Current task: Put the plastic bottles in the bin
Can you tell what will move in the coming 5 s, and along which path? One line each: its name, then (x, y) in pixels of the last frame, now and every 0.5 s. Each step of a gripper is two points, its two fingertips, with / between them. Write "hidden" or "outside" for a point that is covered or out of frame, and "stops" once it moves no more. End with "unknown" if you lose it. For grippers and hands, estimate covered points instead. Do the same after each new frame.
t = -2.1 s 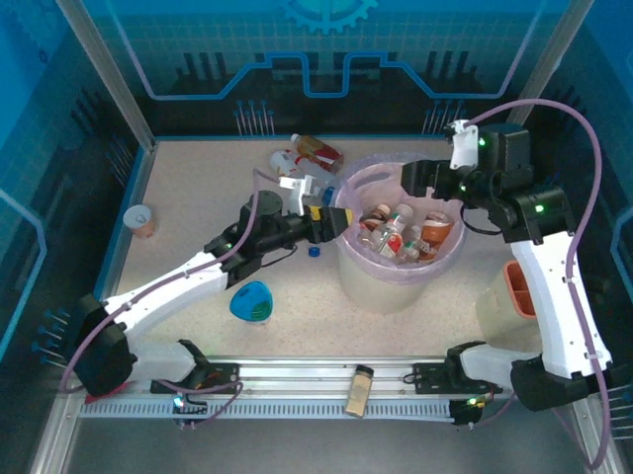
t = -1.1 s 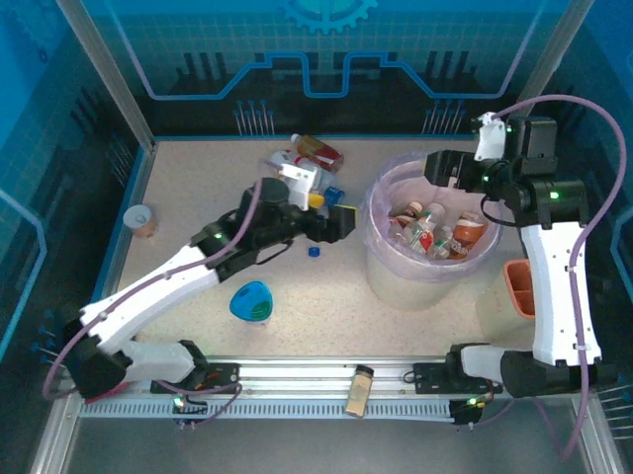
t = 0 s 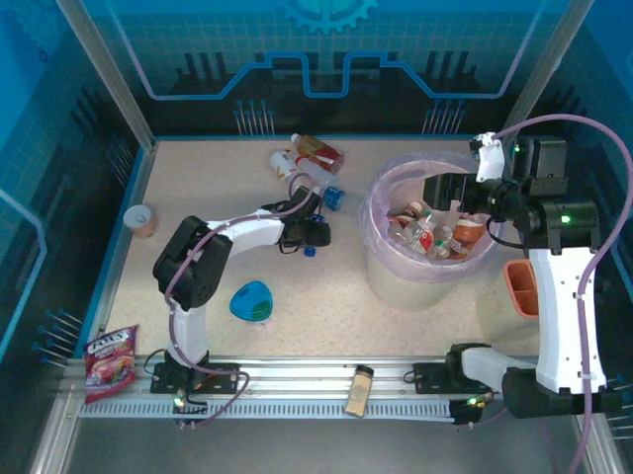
Pepsi bottle with blue cap: (314, 228) (313, 218) (315, 184) (325, 178) (337, 164) (401, 163) (440, 187) (439, 220) (438, 229) stops
bottle with white and orange label: (292, 176) (292, 176) (292, 176) (292, 176) (292, 176) (292, 176) (292, 176) (292, 176) (292, 176) (289, 177) (280, 182)
robot's left gripper: (300, 240)/(323, 239) (304, 234)/(321, 233) (310, 198)/(324, 198) (327, 194)/(339, 195) (325, 192)/(345, 195) (293, 196)/(318, 190) (279, 196)/(308, 183) (276, 185)/(303, 172) (280, 194)/(306, 182) (281, 198)/(304, 187) (280, 201)/(295, 192)
robot's right gripper: (426, 187)/(458, 187) (425, 183)/(454, 182) (360, 173)/(382, 168) (316, 172)/(336, 170) (318, 169)/(330, 168) (398, 140)/(414, 138) (428, 193)/(445, 189) (421, 217)/(441, 212) (409, 222)/(443, 216) (430, 199)/(469, 192) (428, 199)/(464, 194)

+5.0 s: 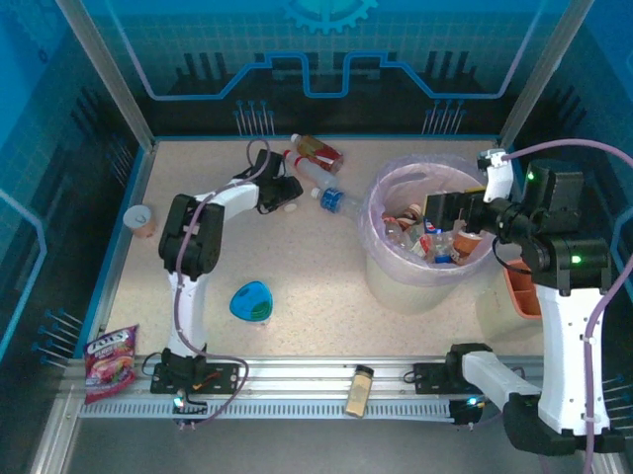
bottle with white and orange label: (280, 182) (298, 176) (328, 175) (338, 173) (377, 150) (426, 169) (429, 209) (415, 222) (413, 224) stops
blue-label water bottle with white cap: (339, 201) (339, 201) (339, 201) (339, 201) (339, 201) (339, 201) (339, 201) (338, 201) (336, 203) (334, 204) (322, 212)
robot's left gripper: (280, 200)/(296, 192) (281, 192)/(298, 184) (337, 206)/(352, 206) (337, 201)/(351, 201) (338, 191)/(358, 193) (305, 201)/(328, 191) (308, 217)/(329, 202) (322, 207)/(345, 188) (322, 221)/(344, 201) (330, 213)/(345, 198) (316, 223)/(327, 212)
robot's right gripper: (428, 199)/(464, 194) (383, 185)/(411, 178) (335, 163)/(361, 161) (328, 162)/(347, 164) (342, 154)/(357, 155) (423, 163)/(446, 159) (411, 211)/(431, 207) (399, 227)/(419, 224) (405, 201)/(441, 196) (412, 202)/(448, 196) (409, 199)/(442, 192)

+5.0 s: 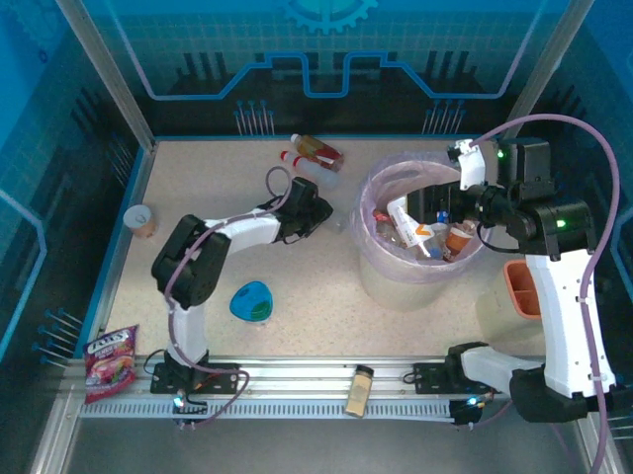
bin with purple liner: (419, 230) (419, 230) (419, 230) (419, 230) (419, 230) (419, 230) (419, 230) (414, 233) (409, 236) stops
Pepsi bottle with blue cap: (433, 225) (433, 225) (433, 225) (433, 225) (433, 225) (433, 225) (433, 225) (428, 229) (423, 233) stops
bottle with white and orange label: (414, 227) (415, 227) (415, 226) (415, 226) (415, 226) (415, 226) (415, 226) (410, 232) (404, 237) stops
blue-label water bottle with white cap: (322, 212) (312, 197) (312, 191) (317, 189) (320, 189) (354, 158) (448, 166) (438, 187) (428, 207) (424, 215) (424, 215)
robot's left gripper: (315, 223)/(327, 212) (302, 206)/(317, 201) (303, 203)/(314, 204) (309, 199)/(319, 201) (310, 200)/(320, 201) (303, 195)/(322, 198) (288, 204)/(310, 193) (293, 191)/(316, 177) (298, 187)/(322, 169) (302, 189)/(324, 170) (305, 187)/(322, 169)
robot's right gripper: (409, 199)/(442, 192) (374, 193)/(403, 183) (314, 184)/(341, 175) (307, 182)/(325, 179) (299, 186)/(318, 183) (336, 147)/(353, 145) (430, 157)/(452, 154) (419, 192)/(440, 189) (407, 198)/(431, 194) (408, 198)/(445, 195) (412, 201)/(449, 197)

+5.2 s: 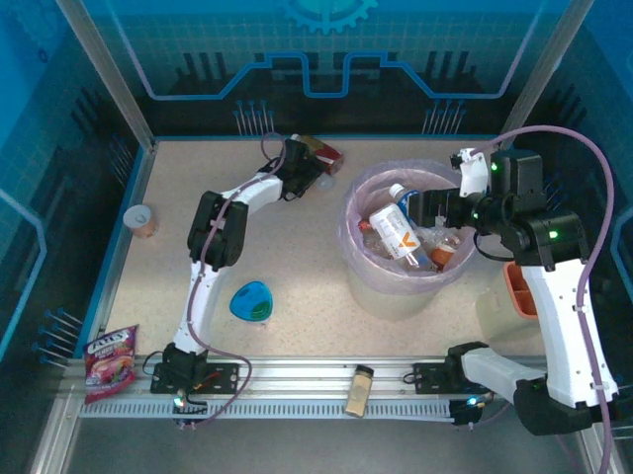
bottle with white and orange label: (402, 239) (402, 239) (402, 239) (402, 239) (402, 239) (402, 239) (404, 239) (405, 244) (409, 243) (412, 244) (415, 245)
clear bottle with red cap: (309, 171) (309, 172) (309, 174) (311, 176) (320, 166) (366, 150) (377, 182) (374, 204) (380, 207) (387, 208) (391, 227)
robot's left gripper: (305, 185)/(318, 171) (295, 198)/(305, 189) (288, 171)/(298, 165) (311, 201)/(320, 202) (311, 202)/(325, 205) (302, 206)/(318, 209) (314, 212)/(331, 211) (318, 211)/(334, 209) (320, 213)/(336, 211) (318, 207)/(334, 203) (306, 194)/(324, 185)
robot's right gripper: (413, 202)/(451, 198) (412, 199)/(449, 194) (362, 174)/(392, 166) (307, 156)/(330, 152) (306, 153)/(317, 152) (371, 101)/(378, 99) (370, 156)/(378, 153) (368, 181)/(377, 178) (377, 186)/(385, 182) (373, 186)/(381, 182) (380, 205)/(388, 201)

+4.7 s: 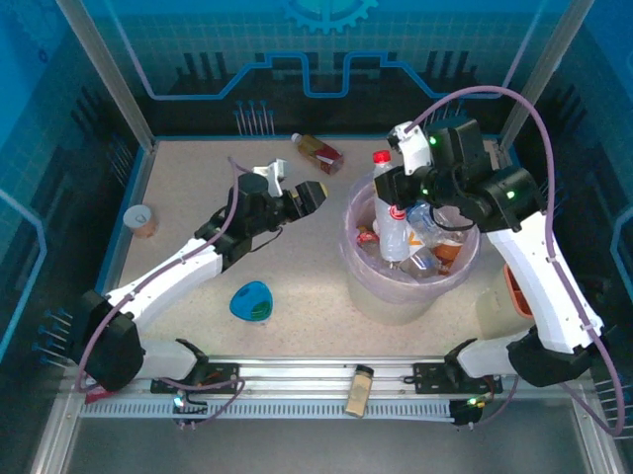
clear bottle with red cap: (390, 208) (393, 240) stops
bottle with red and gold label: (318, 153) (318, 153) (318, 153) (318, 153) (318, 153) (306, 159) (298, 171) (309, 169) (318, 168) (318, 165) (384, 124)
robot's left gripper: (308, 199)/(325, 191) (301, 191)/(319, 180) (304, 177)/(327, 163) (311, 166)/(334, 148) (313, 168)/(332, 152) (307, 171)/(319, 160) (287, 184)/(300, 176) (296, 180)/(308, 180) (310, 194)/(322, 196) (308, 192)/(323, 194) (317, 199)/(333, 203)
robot's right gripper: (378, 184)/(386, 180) (377, 227)/(384, 224) (372, 217)/(399, 204) (387, 209)/(419, 197) (389, 213)/(421, 203) (396, 208)/(428, 199) (384, 196)/(414, 188) (338, 156)/(367, 148) (302, 159)/(328, 153) (307, 155)/(322, 152) (379, 113)/(396, 108)

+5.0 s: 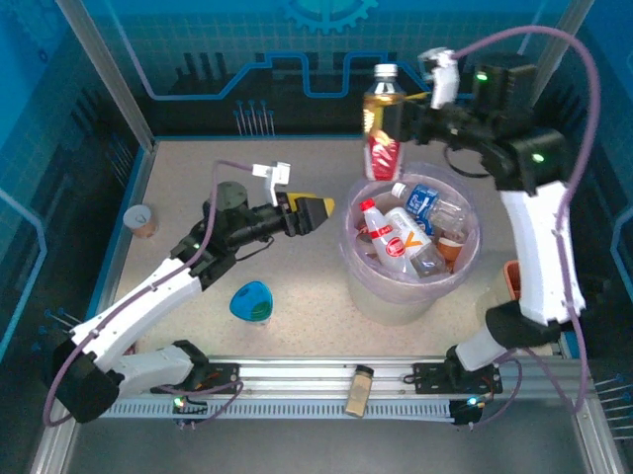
bin with purple liner: (408, 242) (408, 242) (408, 241) (408, 241) (408, 241) (404, 240) (362, 238) (340, 235) stops
bottle with white and orange label: (416, 245) (416, 245) (409, 243) (407, 242) (407, 242) (403, 240) (366, 239) (347, 234) stops
blue-label water bottle with white cap: (433, 210) (433, 210) (425, 205) (422, 203) (421, 202) (415, 200) (358, 194) (326, 192) stops
clear bottle with red cap: (389, 241) (389, 241) (383, 236) (382, 235) (382, 235) (379, 235) (342, 241) (325, 243) stops
bottle with red and gold label: (384, 124) (432, 188) (429, 219) (425, 223) (424, 223) (423, 224) (381, 218) (359, 210) stops
robot's left gripper: (316, 199)/(333, 203) (341, 214)/(358, 218) (343, 217)/(361, 220) (342, 216)/(360, 219) (335, 209)/(358, 214) (279, 189)/(305, 187) (219, 210)/(247, 197) (196, 238)/(225, 221) (189, 246)/(221, 233) (190, 235)/(222, 225) (190, 222)/(223, 215)
robot's right gripper: (377, 113)/(394, 107) (428, 174)/(447, 165) (409, 215)/(426, 205) (402, 207)/(435, 190) (479, 189)/(509, 195) (454, 214)/(468, 221) (398, 199)/(411, 203) (364, 161)/(385, 166) (414, 177)/(449, 181) (415, 225)/(448, 222) (412, 219)/(445, 216)

